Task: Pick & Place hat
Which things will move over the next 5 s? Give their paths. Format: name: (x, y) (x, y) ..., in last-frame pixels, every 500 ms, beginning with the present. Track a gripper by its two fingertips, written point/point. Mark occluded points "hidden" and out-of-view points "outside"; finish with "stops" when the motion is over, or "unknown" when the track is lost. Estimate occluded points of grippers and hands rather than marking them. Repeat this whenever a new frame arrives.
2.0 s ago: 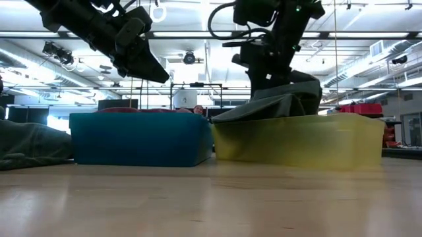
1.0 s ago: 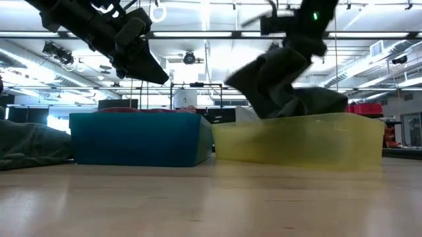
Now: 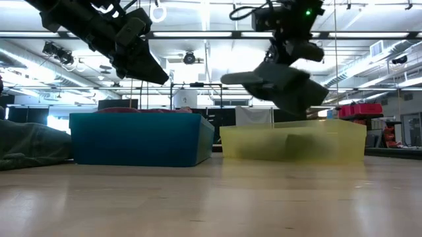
grey-green cloth hat: (278, 88) (280, 102) (282, 115) (282, 135) (276, 134) (279, 136) (280, 135) (281, 134) (284, 135) (288, 137) (274, 138)
yellow translucent bin: (293, 141) (293, 141) (293, 141) (291, 141) (291, 141) (297, 141) (297, 142) (296, 142) (301, 142) (307, 142) (291, 141)
blue plastic bin: (141, 140) (141, 140) (141, 140) (141, 140) (136, 140) (134, 140) (134, 140) (134, 140) (131, 140) (125, 140) (120, 140)
robot's right gripper: (273, 77)/(273, 77) (282, 109)/(282, 109) (279, 102)/(279, 102) (283, 123)/(283, 123) (268, 114)/(268, 114) (273, 124)/(273, 124) (273, 99)/(270, 97) (293, 121)/(289, 116) (287, 105)/(287, 105) (294, 123)/(294, 123) (283, 133)/(283, 133)

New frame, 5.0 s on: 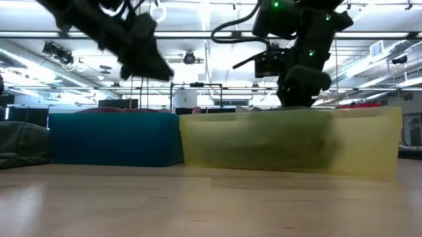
dark olive cloth hat: (23, 145) (23, 145) (23, 145) (23, 145) (23, 145) (22, 106) (75, 75) (164, 67) (216, 62) (221, 69) (249, 89)
robot's left gripper: (170, 80)/(174, 75) (118, 41)/(123, 32) outside outside outside outside outside (158, 49)/(158, 49) (202, 41)/(202, 41) (198, 47)/(199, 47) (173, 59)/(175, 60)
robot's right gripper: (283, 133)/(283, 133) (284, 89)/(283, 91) (278, 81)/(277, 83) (267, 74)/(266, 77) (266, 73)/(264, 76) (258, 65)/(256, 69) (229, 5)/(222, 12) (204, 6)/(202, 14) (196, 45)/(196, 49) (211, 68)/(211, 68) (261, 26)/(261, 26)

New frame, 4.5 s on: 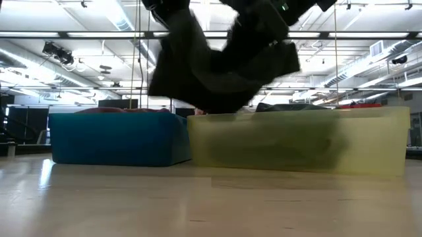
grey-green cloth hat: (280, 137) (277, 138) (274, 140) stops
dark olive cloth hat: (221, 69) (249, 89) (277, 109) (305, 129) (303, 126) (300, 118) stops
robot's left gripper: (198, 47)/(199, 47) (173, 59)/(175, 60) (154, 62)/(157, 64) (154, 63)/(158, 66) (155, 64)/(159, 67) (140, 3)/(144, 0) (104, 1)/outside (121, 19)/(121, 11) (116, 27)/(112, 19) (117, 48)/(115, 41) (116, 72)/(113, 66)
robot's right gripper: (211, 68)/(211, 68) (261, 26)/(261, 26) (299, 64)/(299, 64) (296, 113)/(296, 113) (289, 98)/(282, 94) outside outside outside outside (340, 35)/(333, 42) (339, 46)/(331, 53)

